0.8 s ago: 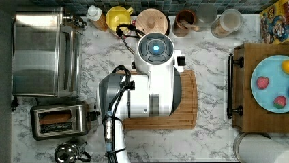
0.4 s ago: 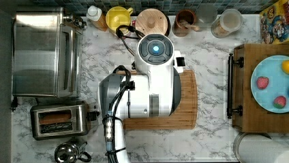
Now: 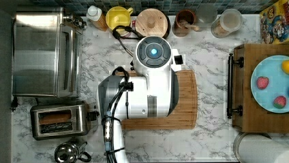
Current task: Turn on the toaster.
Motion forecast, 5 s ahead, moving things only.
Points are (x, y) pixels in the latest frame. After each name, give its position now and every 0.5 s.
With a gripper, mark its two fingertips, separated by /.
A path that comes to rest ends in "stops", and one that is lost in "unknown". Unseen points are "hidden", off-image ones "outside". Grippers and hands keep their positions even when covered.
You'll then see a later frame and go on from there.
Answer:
gripper: (149, 75)/(146, 73) (135, 80)/(131, 78) (121, 86)/(117, 85) (105, 96)/(101, 96) (97, 110)/(93, 110) (97, 113)/(93, 113) (92, 117)/(88, 117) (95, 116)/(91, 116) (97, 115)/(93, 115) (99, 114)/(95, 114) (100, 111)/(96, 112)

